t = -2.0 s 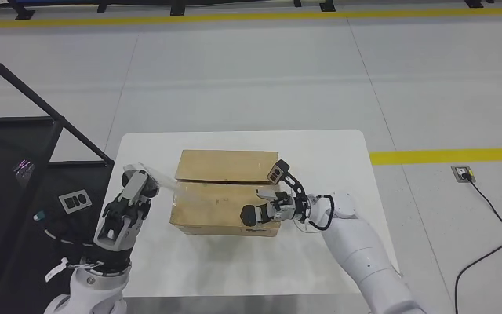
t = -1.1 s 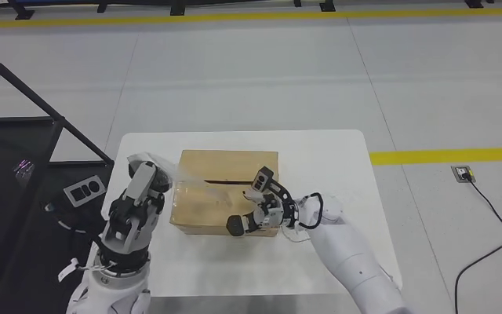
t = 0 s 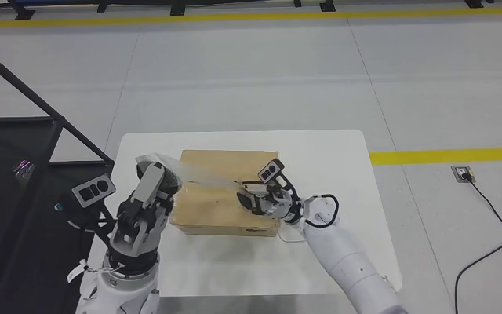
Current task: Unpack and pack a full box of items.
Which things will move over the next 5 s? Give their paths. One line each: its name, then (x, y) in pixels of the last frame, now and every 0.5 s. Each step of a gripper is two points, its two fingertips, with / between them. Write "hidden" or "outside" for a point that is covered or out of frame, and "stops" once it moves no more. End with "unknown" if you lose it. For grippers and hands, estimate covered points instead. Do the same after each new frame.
clear tape strip: (192, 173) (187, 171) (190, 176) (197, 179) (202, 178) (207, 178) (209, 179) (208, 180) (211, 180) (215, 180) (219, 181)
robot's left gripper: (160, 162)/(159, 163) (143, 166)/(142, 166) (144, 172)/(144, 172) (155, 172)/(155, 172) (160, 177)/(160, 177) (166, 176)/(166, 175) (161, 179)/(161, 172) (157, 181)/(156, 175) (147, 181)/(145, 176) (130, 177)/(126, 172) (135, 175)/(132, 170)
robot's right gripper: (248, 184)/(235, 195) (244, 177)/(243, 177) (239, 178)/(239, 178) (241, 179)/(241, 179) (242, 175)/(242, 175) (250, 178)/(250, 178) (254, 180)/(254, 180) (257, 181)/(257, 181) (260, 181)/(260, 181) stops

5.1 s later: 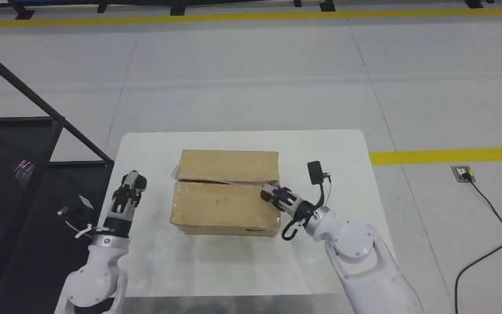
clear tape strip: (220, 181) (220, 182) (212, 182) (207, 181) (208, 179) (213, 178) (219, 179) (221, 182) stops
robot's left gripper: (137, 174)/(134, 170) (156, 173)/(156, 169) (153, 186)/(151, 171) (158, 177)/(157, 169) (161, 174)/(161, 174) (163, 182)/(163, 182) (164, 185)/(163, 179) (155, 186)/(153, 180) (143, 179)/(126, 168) (181, 172)/(162, 149) (194, 174)/(180, 149)
robot's right gripper: (262, 185)/(262, 185) (259, 191)/(259, 191) (250, 191)/(250, 191) (244, 189)/(244, 189) (250, 184)/(250, 184) (258, 178)/(258, 179) (265, 181)/(265, 181) (264, 183)/(264, 183) stops

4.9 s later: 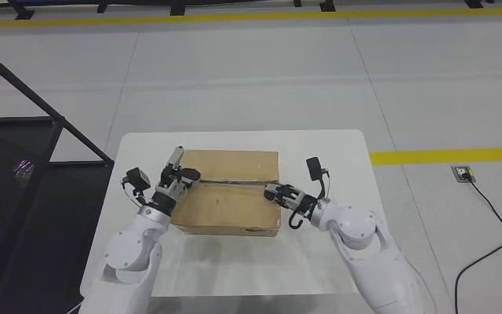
robot's left gripper: (193, 172)/(179, 147) (195, 175)/(184, 150) (196, 176)/(186, 151) (196, 177)/(187, 151) (198, 179)/(188, 153) (198, 179)/(188, 153) (198, 179)/(187, 153) (197, 179)/(185, 153) (195, 179)/(181, 153) (173, 183)/(153, 158) (175, 183)/(153, 158)
robot's right gripper: (265, 185)/(265, 185) (264, 185)/(264, 185) (264, 185)/(264, 185) (263, 183)/(263, 185) (262, 181)/(266, 187) (272, 178)/(275, 184) (272, 175)/(272, 175) (237, 179)/(237, 179) (231, 180)/(232, 180) (232, 178)/(232, 178) (224, 182)/(224, 182)

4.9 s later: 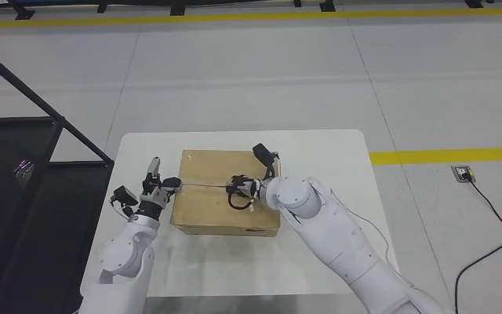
brown cardboard box: (226, 193) (226, 193) (232, 194) (236, 195) stops
clear tape strip: (226, 188) (226, 188) (232, 188) (236, 189) stops
robot's left gripper: (177, 183)/(156, 158) (171, 185)/(148, 160) (179, 184)/(158, 159) (182, 185)/(162, 160) (182, 185)/(163, 160) (182, 185)/(163, 160) (179, 187)/(158, 162) (178, 186)/(157, 162) (177, 186)/(155, 161) (176, 184)/(154, 159) (162, 181)/(129, 160)
robot's right gripper: (226, 182)/(226, 182) (221, 181)/(221, 181) (211, 184)/(211, 184) (193, 182)/(193, 182) (201, 183)/(201, 183) (218, 180)/(218, 181) (243, 180)/(243, 181) (262, 181)/(262, 181) (274, 181)/(274, 181) (285, 185)/(285, 185) (302, 162)/(302, 163)

